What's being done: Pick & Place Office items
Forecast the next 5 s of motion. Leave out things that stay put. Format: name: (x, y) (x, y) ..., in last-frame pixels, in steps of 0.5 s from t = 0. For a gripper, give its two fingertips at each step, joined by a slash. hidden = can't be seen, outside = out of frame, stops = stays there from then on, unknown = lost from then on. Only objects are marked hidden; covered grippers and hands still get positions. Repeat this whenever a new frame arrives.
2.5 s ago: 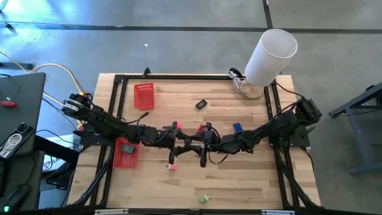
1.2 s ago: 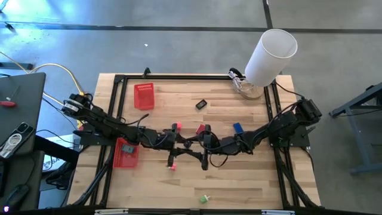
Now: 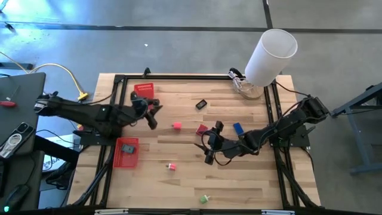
robot's left gripper: (158, 99)/(162, 104) (150, 94)/(154, 97) (140, 96)/(145, 97) (142, 95)/(147, 97) (142, 95)/(146, 97) (143, 97)/(148, 98) stops

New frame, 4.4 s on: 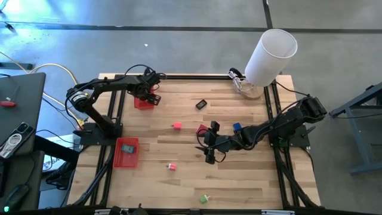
robot's left gripper: (143, 96)/(150, 99) (144, 95)/(151, 98) (143, 92)/(150, 96) (153, 98)/(159, 105) (159, 107)/(162, 116) (160, 111)/(162, 120) (162, 118)/(164, 128) (165, 123)/(166, 132) (172, 122)/(173, 131) (176, 115)/(179, 124) (179, 110)/(182, 120)
robot's right gripper: (195, 147)/(197, 137) (195, 147)/(197, 137) (195, 146)/(197, 137) (195, 146)/(197, 137) (195, 146)/(197, 137) (195, 148)/(197, 138) (196, 152)/(197, 143) stops

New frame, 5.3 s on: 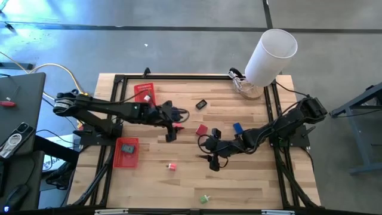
small blue box: (238, 128) hidden hidden hidden hidden hidden hidden hidden hidden (200, 152) (199, 153)
robot's left gripper: (183, 117)/(185, 126) (187, 122)/(187, 131) (186, 125)/(186, 134) (185, 136)/(184, 145) (184, 143)/(181, 152) (184, 144)/(181, 153) (184, 144)/(181, 153) (183, 144)/(181, 153) (182, 146)/(180, 155) (185, 142)/(182, 150) (192, 145)/(188, 152)
robot's right gripper: (199, 156)/(200, 146) (200, 156)/(201, 146) (219, 138)/(225, 131) (235, 131)/(243, 127) (241, 133)/(248, 128) (237, 131)/(245, 127) (236, 131)/(243, 127) (236, 133)/(241, 130) (234, 133)/(238, 131) (209, 153)/(212, 149) (199, 159)/(200, 154)

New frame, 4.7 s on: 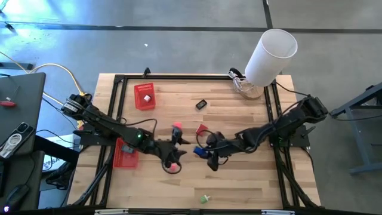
small blue box: (200, 152) (199, 153) (198, 155) (198, 155) (197, 156) (194, 157) (188, 158) (187, 154) (192, 147) (193, 144) (194, 142)
robot's left gripper: (191, 143)/(188, 151) (194, 148)/(190, 155) (199, 149)/(196, 156) (200, 149)/(197, 156) (199, 151)/(197, 155) (196, 153)/(195, 154) (184, 159)/(183, 161) (188, 151)/(187, 154) (191, 145)/(191, 147) (193, 141)/(192, 144) (193, 142)/(192, 144)
robot's right gripper: (201, 156)/(202, 151) (198, 159)/(199, 154) (198, 160)/(199, 155) (198, 160)/(199, 155) (198, 160)/(199, 156) (196, 156)/(199, 146) (200, 165)/(202, 151) (199, 160)/(201, 147) (200, 154)/(202, 143) (197, 152)/(199, 141) (196, 149)/(198, 139)

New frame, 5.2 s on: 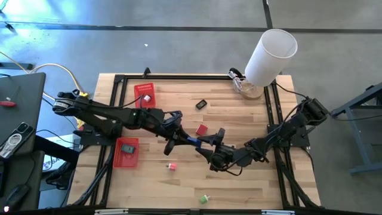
robot's left gripper: (193, 140)/(193, 143) (193, 140)/(193, 142) (193, 140)/(193, 142) (193, 140)/(193, 143) (193, 140)/(192, 144) (193, 140)/(191, 148) (191, 141)/(188, 149) (190, 143)/(188, 151) (192, 142)/(189, 151) stops

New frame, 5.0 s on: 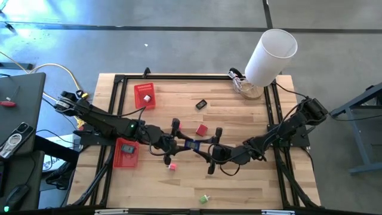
small blue box: (192, 145) (187, 144) (182, 143) (176, 142) (163, 134) (152, 133) (144, 135) (139, 137) (133, 138) (132, 139) (135, 128)
robot's left gripper: (193, 142)/(191, 149) (193, 141)/(191, 148) (190, 141)/(188, 148) (176, 139)/(175, 146) (164, 132)/(165, 139) (149, 130)/(152, 135) (143, 133)/(146, 138) (134, 130)/(138, 135) (130, 137)/(134, 141) (129, 138)/(133, 142) (136, 126)/(140, 131)
robot's right gripper: (194, 148)/(196, 141) (194, 147)/(198, 134) (204, 149)/(211, 136) (207, 148)/(214, 136) (203, 147)/(209, 135) (202, 143)/(208, 131) (192, 141)/(196, 128) (191, 142)/(193, 129) stops

